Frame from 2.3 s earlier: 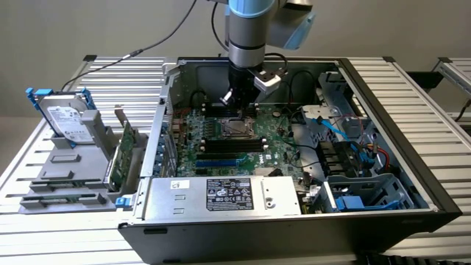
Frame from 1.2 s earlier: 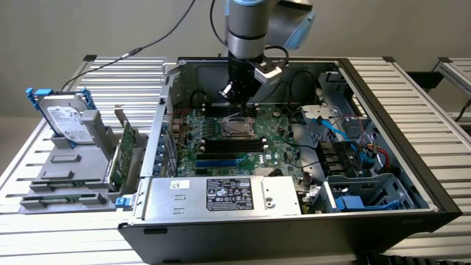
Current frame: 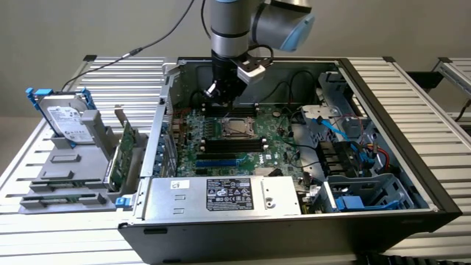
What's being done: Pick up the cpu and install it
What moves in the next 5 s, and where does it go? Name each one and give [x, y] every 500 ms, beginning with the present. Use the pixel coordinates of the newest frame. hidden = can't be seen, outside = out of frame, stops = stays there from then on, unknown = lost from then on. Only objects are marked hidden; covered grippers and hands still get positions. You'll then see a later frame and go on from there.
metal CPU socket lever: [230, 110] [231, 110] [231, 110] [231, 110] [232, 110] [234, 111] [235, 112] [236, 114] [236, 116] stops

